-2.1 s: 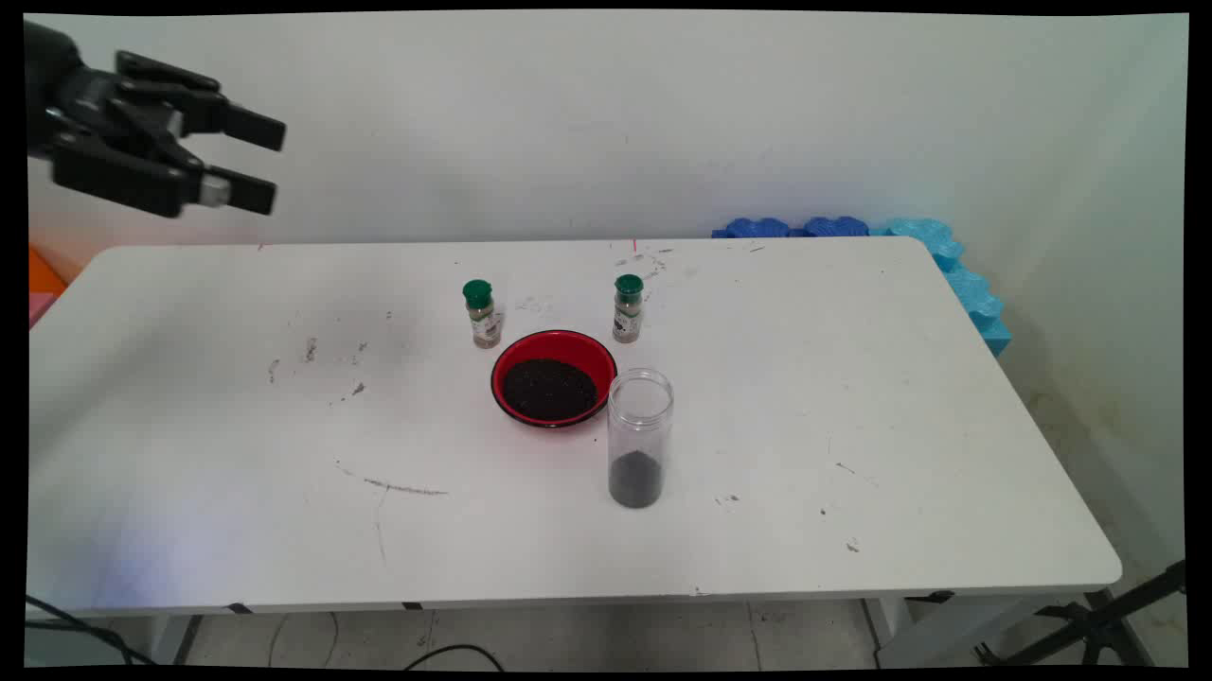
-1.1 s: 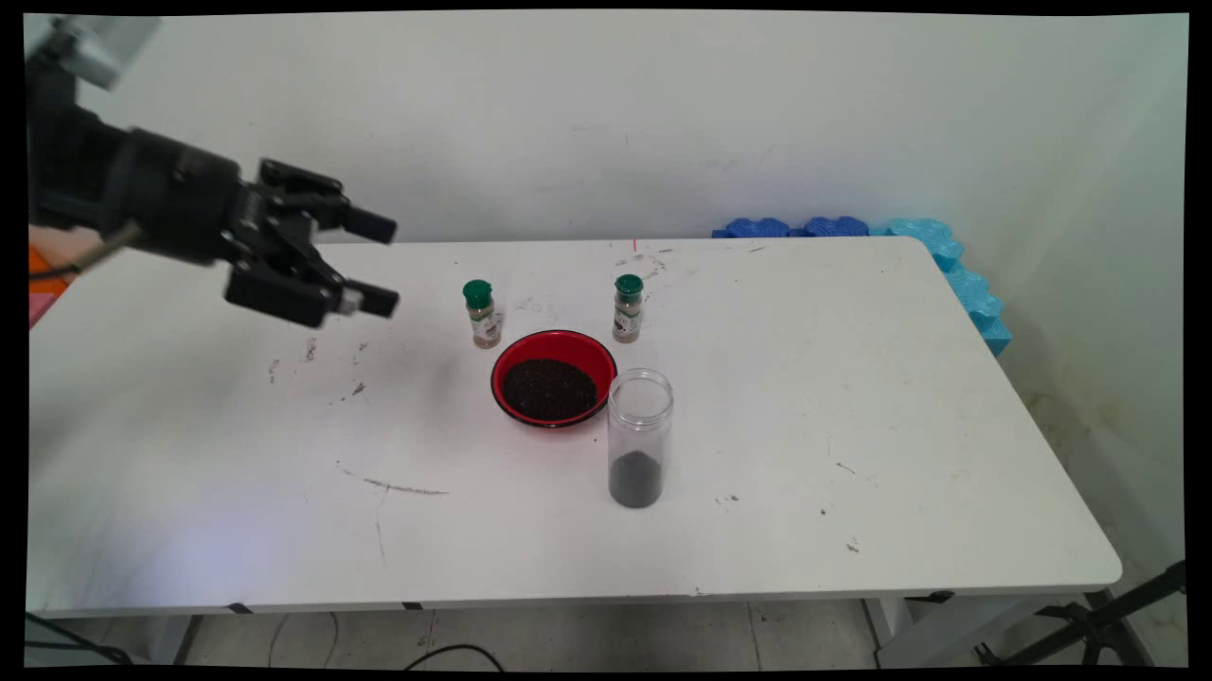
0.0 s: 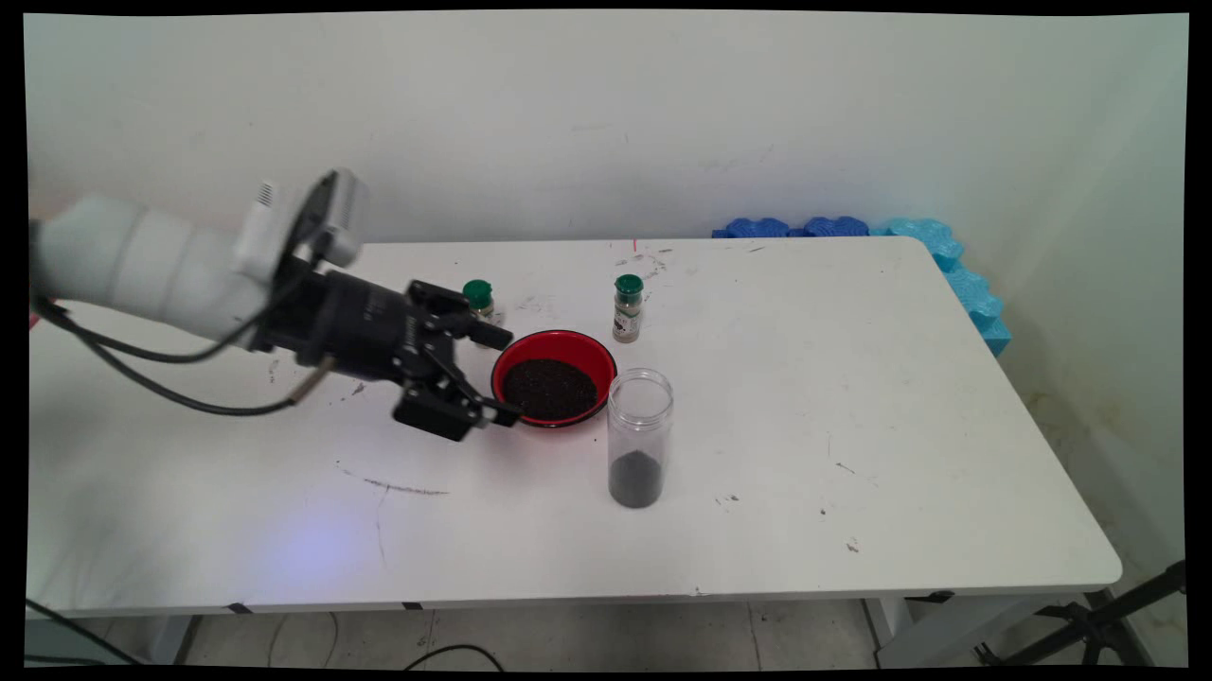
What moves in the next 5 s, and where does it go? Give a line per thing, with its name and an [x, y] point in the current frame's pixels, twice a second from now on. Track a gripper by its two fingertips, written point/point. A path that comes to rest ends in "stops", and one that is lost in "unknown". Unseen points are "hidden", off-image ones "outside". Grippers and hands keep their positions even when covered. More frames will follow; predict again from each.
clear plastic jar: [638, 437] [638, 437] [638, 437] [638, 437] [638, 437] [638, 437] [640, 434] [618, 419] [593, 403] [558, 388] [526, 371]
black two-finger gripper: [517, 416]/[509, 340] [567, 433]/[554, 357] [607, 444]/[593, 371] [631, 449]/[618, 378] [649, 453]/[634, 384] [660, 456]/[647, 389] [666, 443]/[654, 393] [645, 426]/[633, 378] [619, 409]/[608, 359] [583, 396]/[575, 343] [551, 376]/[544, 320]

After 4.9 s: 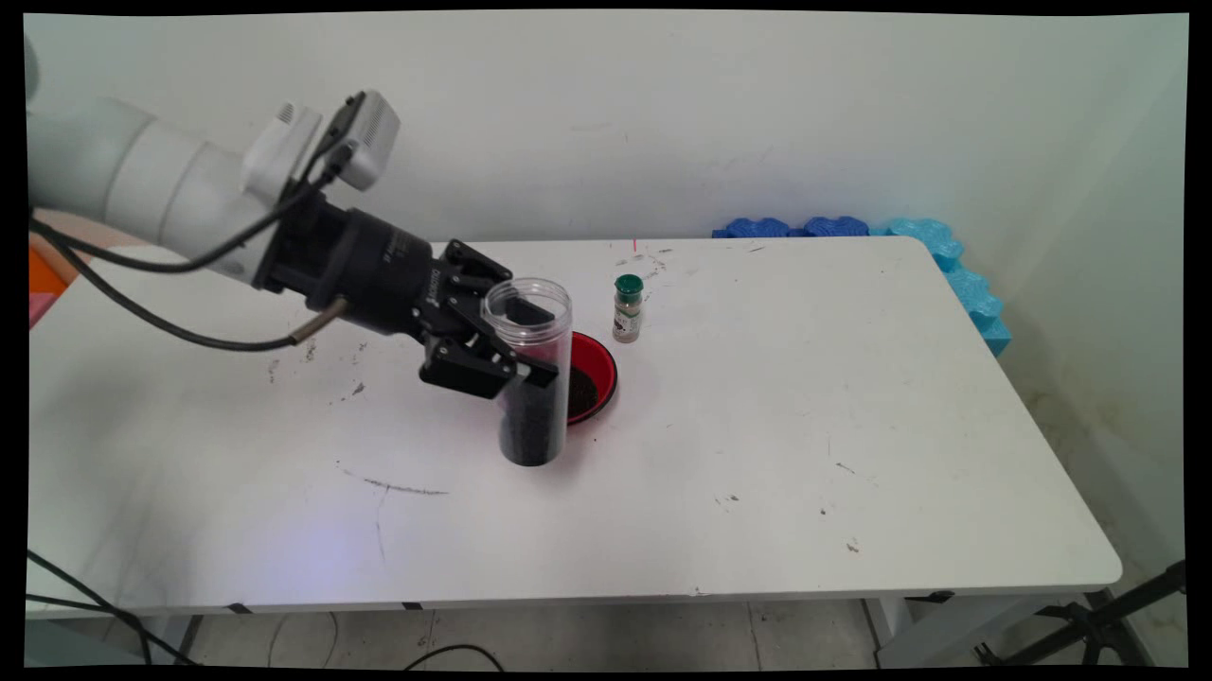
clear plastic jar: [530, 371] [500, 371] [481, 383] [472, 400] [476, 403] [491, 403] [508, 404] [532, 406] [551, 401] [564, 387] [576, 372]
black two-finger gripper: [555, 376]/[547, 320] [525, 375]/[522, 320] [510, 378]/[504, 330] [504, 380]/[497, 353] [509, 370]/[502, 366] [520, 362]/[508, 371] [533, 354]/[516, 377] [550, 349]/[525, 384] [561, 342]/[530, 386] [565, 329]/[536, 380] [570, 318]/[543, 374]

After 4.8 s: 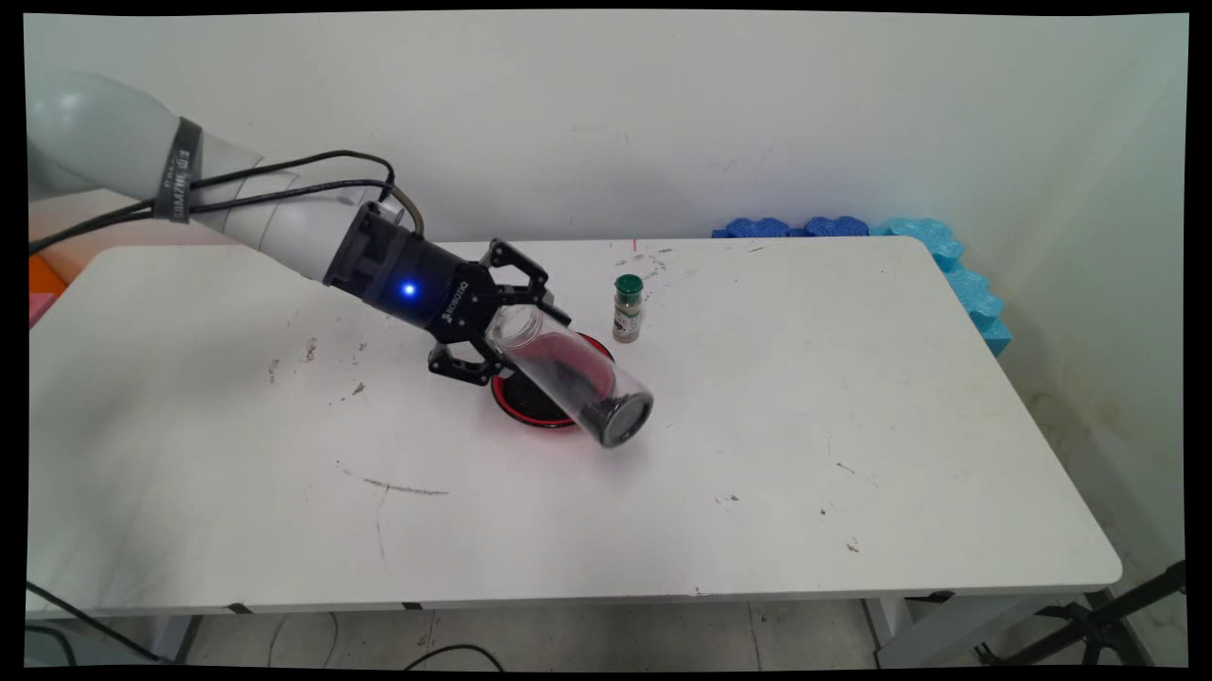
clear plastic jar: [572, 378] [583, 361] [593, 344] [603, 328] [611, 314] [619, 300] [632, 282] [645, 264] [654, 244] [663, 225] [661, 220]
black two-finger gripper: [568, 322]/[540, 376] [572, 313]/[548, 370] [577, 305]/[555, 364] [581, 297]/[564, 357] [587, 292]/[575, 349] [592, 286]/[586, 341] [603, 274]/[602, 328] [615, 262]/[618, 315] [622, 248]/[631, 298] [629, 234]/[642, 281] [627, 227]/[638, 275]

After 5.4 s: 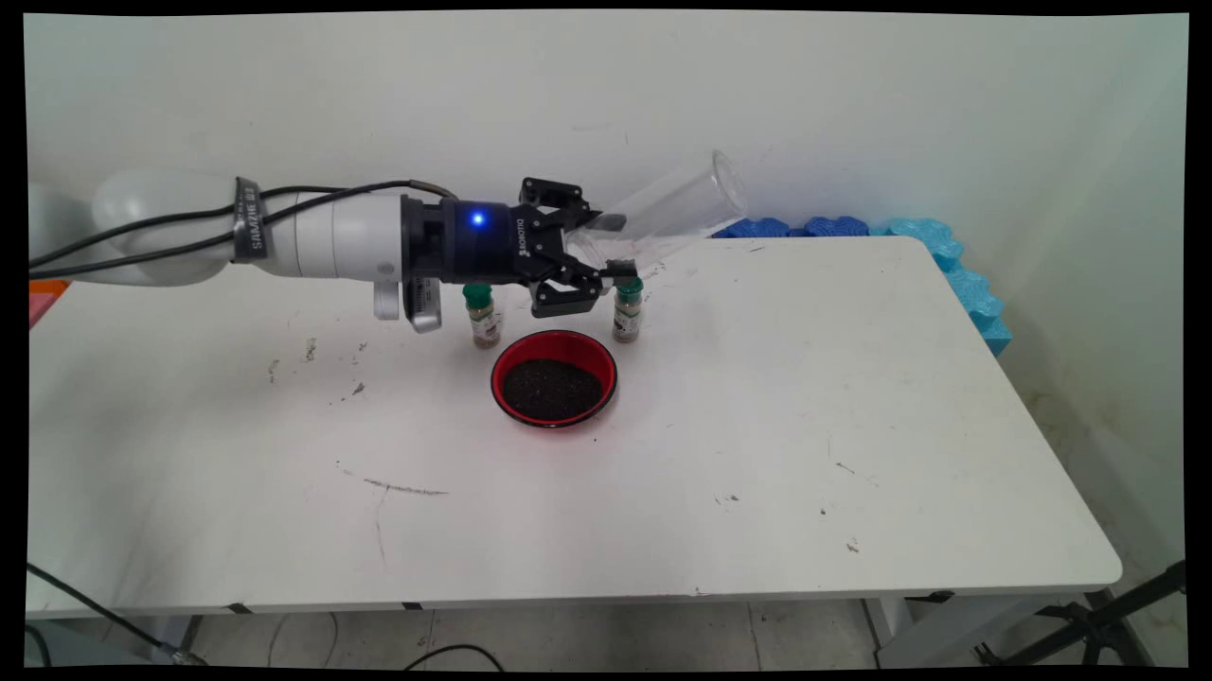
clear plastic jar: [659, 216] [643, 238] [628, 260] [612, 283] [597, 308] [585, 323] [585, 309] [594, 290] [604, 279] [616, 269] [620, 280]
black two-finger gripper: [625, 221]/[634, 270] [616, 223]/[617, 280] [606, 226]/[599, 289] [599, 231]/[585, 294] [597, 243]/[578, 293] [597, 252]/[576, 287] [607, 249]/[589, 269] [622, 247]/[608, 246] [633, 259]/[621, 235] [645, 255]/[632, 225] [651, 270]/[636, 233]

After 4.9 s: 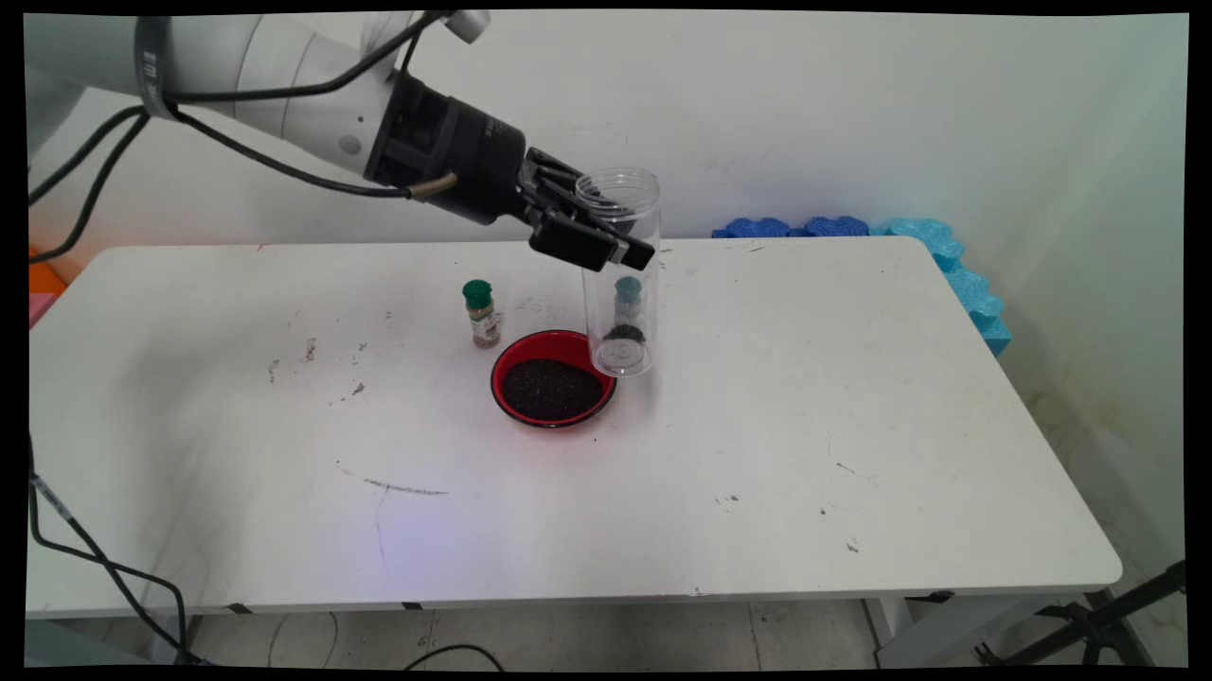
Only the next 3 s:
clear plastic jar: [621, 270] [618, 307] [615, 344] [615, 397] [615, 422] [612, 433] [612, 435]
black two-finger gripper: [651, 259]/[636, 223] [649, 299]/[634, 258] [646, 339]/[633, 293] [642, 395]/[629, 345] [643, 422]/[628, 375] [640, 437]/[625, 390] [642, 440]/[625, 390]

